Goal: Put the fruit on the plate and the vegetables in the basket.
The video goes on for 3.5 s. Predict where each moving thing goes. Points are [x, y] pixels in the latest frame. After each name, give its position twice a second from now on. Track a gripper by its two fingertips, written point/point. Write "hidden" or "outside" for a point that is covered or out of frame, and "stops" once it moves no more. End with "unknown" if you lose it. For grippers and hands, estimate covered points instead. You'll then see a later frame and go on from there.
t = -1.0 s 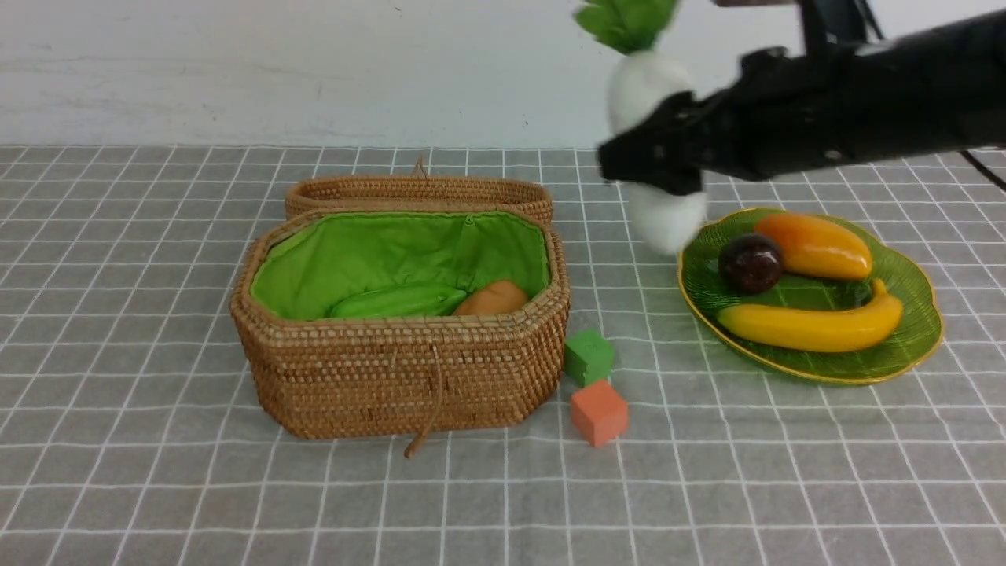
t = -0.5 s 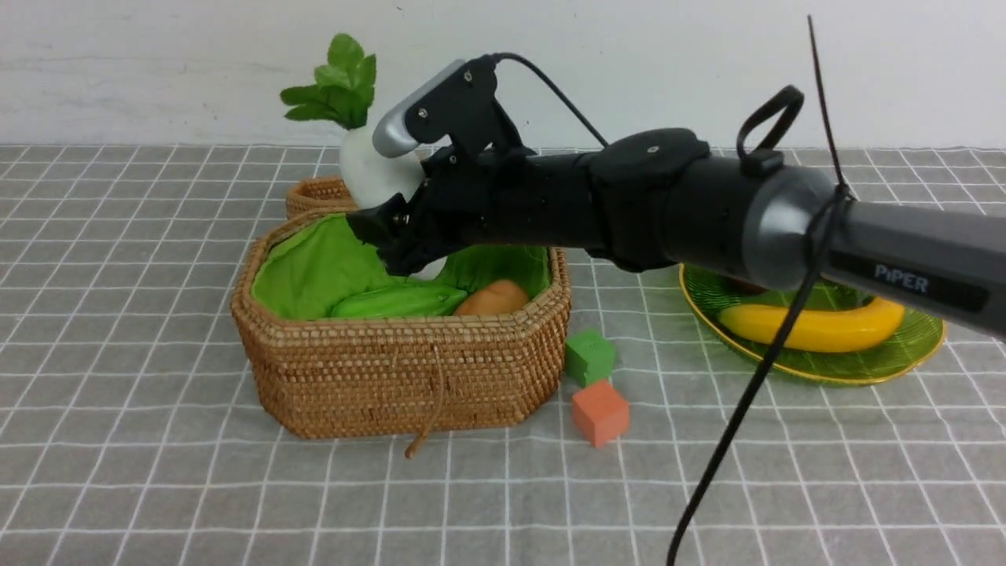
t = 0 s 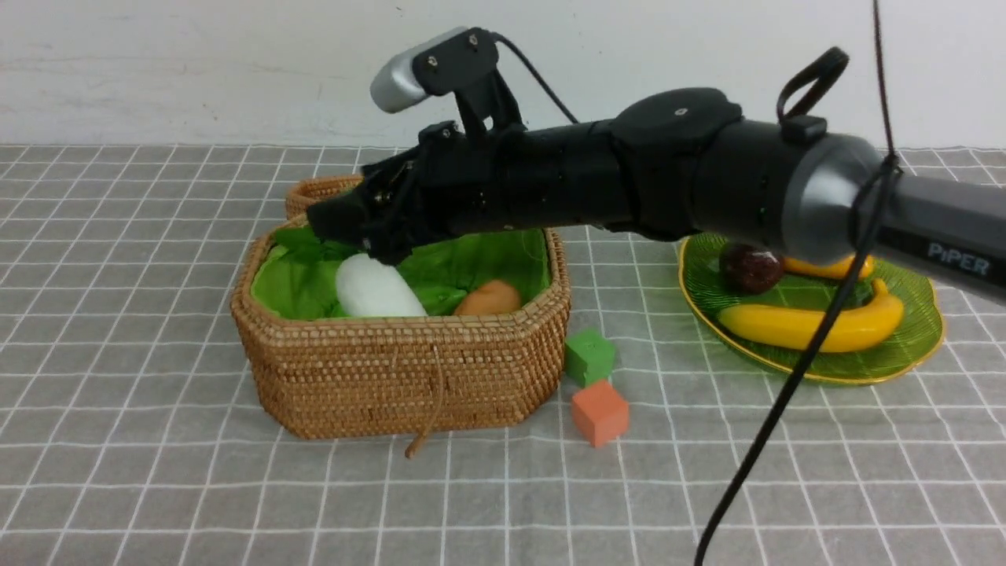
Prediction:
robot's right gripper: [307, 229]/[353, 193] [647, 300]/[647, 300] [780, 196]/[780, 196] outside outside outside stops

